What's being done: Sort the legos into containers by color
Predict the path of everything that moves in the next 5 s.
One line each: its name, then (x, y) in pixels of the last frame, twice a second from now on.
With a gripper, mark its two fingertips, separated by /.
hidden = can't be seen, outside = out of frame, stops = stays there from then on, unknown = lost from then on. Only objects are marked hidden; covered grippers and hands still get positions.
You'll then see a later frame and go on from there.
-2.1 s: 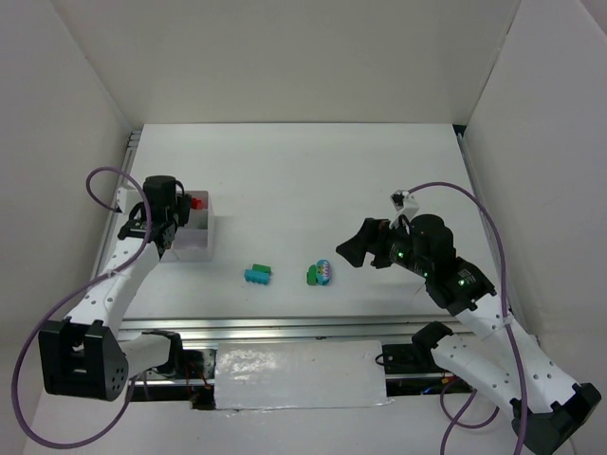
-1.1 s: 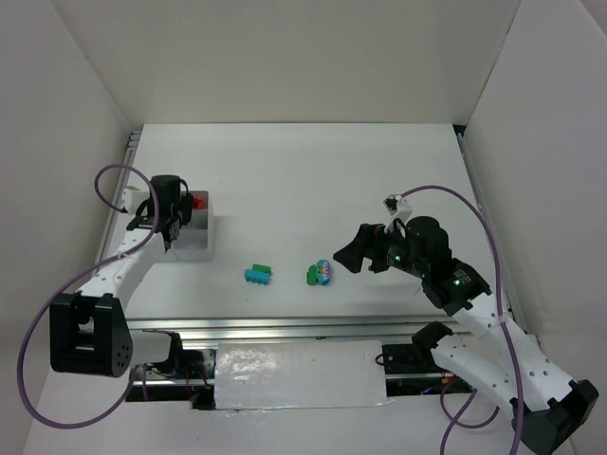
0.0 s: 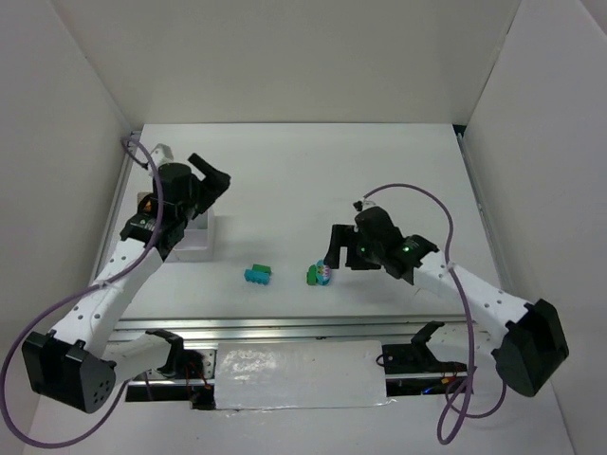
green lego brick: (312, 275) (312, 275) (312, 275) (312, 275) (312, 275) (310, 274) (309, 274) (314, 275) (309, 263) (304, 254) hidden
teal oval printed lego: (323, 272) (323, 272) (323, 272) (322, 272) (321, 272) (321, 272) (322, 272) (325, 272) (319, 261) (314, 252) (314, 251)
robot's left gripper: (205, 195)/(226, 176) (213, 234)/(240, 226) (208, 242)/(236, 235) (209, 244)/(237, 238) (210, 245)/(237, 238) (210, 245)/(238, 238) (210, 245)/(238, 238) (212, 247)/(239, 240) (238, 256)/(261, 255) (290, 267)/(308, 274) (294, 255)/(312, 258)
robot's right gripper: (326, 261)/(354, 262) (326, 271)/(346, 271) (306, 272)/(326, 270) (302, 277)/(319, 275) (296, 276)/(313, 275) (295, 274)/(317, 272) (301, 265)/(330, 265) (310, 271)/(335, 272) (309, 263)/(332, 266) (301, 246)/(325, 251) (300, 241)/(322, 248)

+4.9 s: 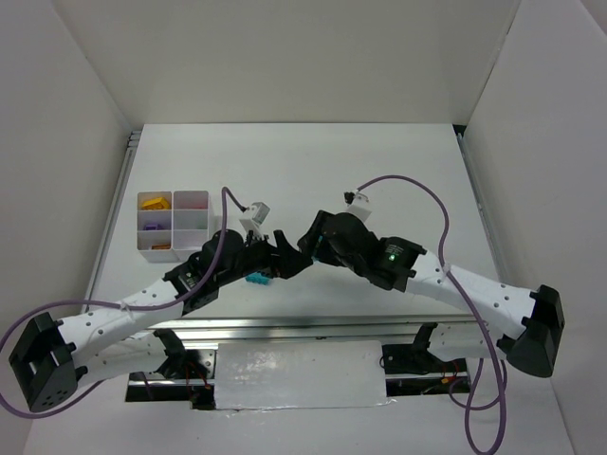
green lego brick: hidden hidden hidden (297, 246) (299, 258) (279, 241) hidden hidden (198, 221) (201, 221) hidden
teal oval printed lego: (314, 251) (314, 249) (316, 247) (309, 245) (314, 258) (317, 262) (322, 259) stops
robot's left gripper: (293, 255)/(311, 259) (305, 255)/(312, 257) (300, 253)/(308, 256) (304, 260)/(309, 266) (304, 269)/(306, 277) (285, 250)/(288, 257) (200, 217)/(209, 209) (191, 224)/(197, 213) (197, 224)/(201, 213) (198, 227)/(202, 214) (192, 227)/(199, 205)
robot's right gripper: (300, 242)/(323, 249) (297, 240)/(319, 246) (289, 240)/(318, 247) (308, 251)/(321, 245) (314, 264)/(314, 257) (317, 266)/(318, 258) (320, 258)/(325, 253) stops

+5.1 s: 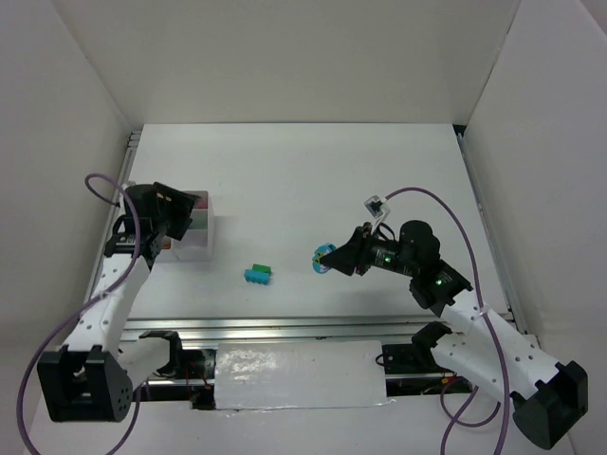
teal oval printed lego: (323, 258) (314, 264) (310, 276) (310, 278) (289, 246) (211, 229) (186, 232) (188, 240) (193, 239) (193, 244) (193, 245)
robot's left gripper: (190, 218)/(199, 197) (255, 232)/(266, 236) (295, 261)/(300, 271) (307, 272)/(310, 278) (296, 253)/(301, 257) (185, 219)/(193, 210) (174, 233)/(178, 222) (181, 243)/(184, 231) (185, 242)/(187, 230) (184, 252)/(189, 225) (180, 211)/(199, 189)
robot's right gripper: (321, 258)/(327, 255) (313, 264)/(315, 259) (309, 279)/(309, 272) (309, 280)/(308, 273) (309, 281)/(310, 263) (312, 274)/(321, 259) (314, 277)/(326, 262) (314, 278)/(326, 262) (314, 278)/(326, 263) (314, 278)/(326, 263) (308, 266)/(329, 260)

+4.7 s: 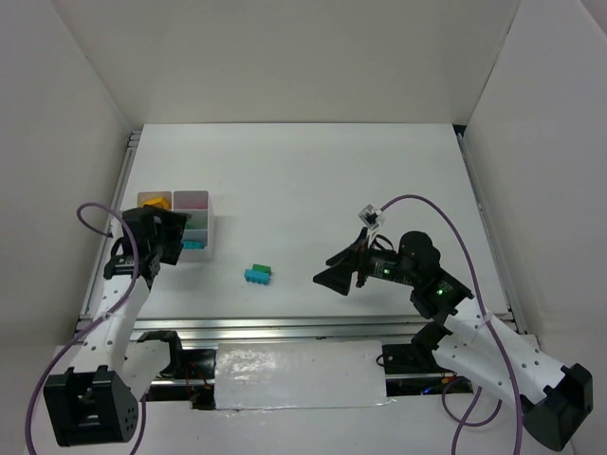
teal rectangular lego brick: (257, 277) (257, 277) (257, 277) (258, 272) (260, 268) (260, 262) (264, 259) (268, 255) (270, 258) (271, 260) (270, 263)
green lego brick: (262, 269) (262, 269) hidden hidden hidden (270, 259) (274, 256) (278, 254) (280, 258) (282, 261) (282, 264)
robot's left gripper: (181, 243)/(188, 216) (175, 224)/(199, 206) (185, 242)/(213, 231) (188, 244)/(214, 235) (196, 245)/(221, 236) (245, 251)/(256, 249) (262, 255)/(271, 256) (266, 255)/(270, 255) stops
robot's right gripper: (313, 276)/(326, 262) (282, 282)/(304, 267) (259, 281)/(278, 261) (255, 285)/(269, 269) (265, 289)/(276, 279) (264, 268)/(276, 257) (266, 266)/(279, 256) (268, 266)/(280, 256) (263, 280)/(280, 261) (270, 298)/(281, 271) (291, 285)/(301, 263)

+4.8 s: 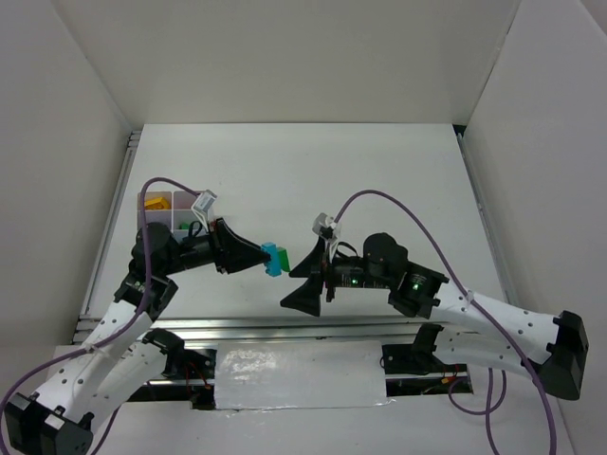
teal rectangular lego brick: (271, 259) (269, 269) (267, 278) (267, 277) (267, 277) (266, 276) (266, 274) (263, 265) (220, 239) (192, 234) (185, 233)
green lego brick: (283, 260) (281, 270) (279, 278) (280, 277) (279, 277) (278, 277) (277, 276) (288, 273) (302, 272) (309, 278) (310, 281)
robot's left gripper: (268, 252)/(270, 256) (268, 261)/(267, 267) (266, 269)/(263, 276) (266, 267)/(264, 274) (267, 259)/(266, 273) (266, 256)/(268, 264) (267, 260)/(268, 265) (263, 251)/(264, 257) (209, 213)/(218, 209) (169, 243)/(175, 234) (163, 232)/(168, 222)
robot's right gripper: (281, 300)/(290, 273) (294, 290)/(295, 268) (278, 276)/(276, 260) (274, 277)/(272, 266) (273, 277)/(272, 269) (270, 279)/(272, 271) (271, 273)/(274, 265) (281, 270)/(283, 262) (301, 268)/(304, 259) (305, 274)/(308, 265) (305, 280)/(308, 271)

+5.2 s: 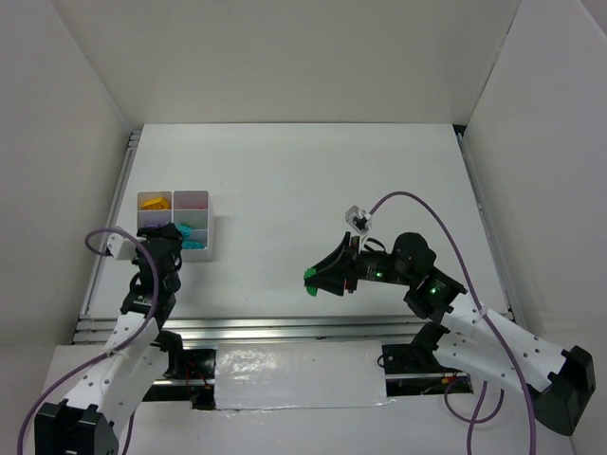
teal rectangular lego brick: (184, 231) (192, 237) (198, 242) hidden hidden (198, 244) hidden hidden hidden hidden hidden
green lego brick: (310, 282) (310, 283) (310, 284) (306, 277) (305, 268) (307, 266) (307, 266) (309, 265) (301, 246) hidden hidden
robot's left gripper: (165, 233)/(169, 224) (167, 238)/(173, 225) (171, 238)/(180, 220) (193, 218)/(209, 203) (268, 249)/(271, 264) (302, 273)/(301, 291) (308, 267)/(308, 277) (311, 265)/(311, 274) (311, 259)/(313, 268) (240, 202)/(249, 200) (187, 214)/(195, 204)
robot's right gripper: (305, 279)/(308, 271) (305, 282)/(308, 274) (305, 283)/(308, 274) (300, 276)/(304, 269) (303, 262)/(304, 255) (304, 262)/(303, 255) (303, 262)/(302, 255) (304, 260)/(303, 252) (308, 265)/(309, 245) (322, 266)/(329, 244) (323, 271)/(333, 250)

